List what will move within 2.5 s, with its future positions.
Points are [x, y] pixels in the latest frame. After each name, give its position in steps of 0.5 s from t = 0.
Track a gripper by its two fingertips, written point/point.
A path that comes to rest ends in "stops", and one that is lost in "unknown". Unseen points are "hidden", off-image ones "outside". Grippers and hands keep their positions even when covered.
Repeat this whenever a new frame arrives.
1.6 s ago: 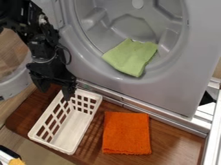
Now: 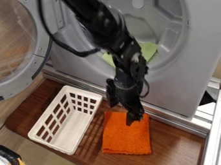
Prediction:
orange cloth: [127, 133] [127, 133] [130, 136] [143, 143] [167, 147] [174, 147]
black robot gripper: [112, 107]/[128, 125] [114, 118]/[130, 135] [116, 125]/[132, 142] [130, 131]/[146, 149] [156, 134]/[172, 153] [163, 132]/[177, 153]

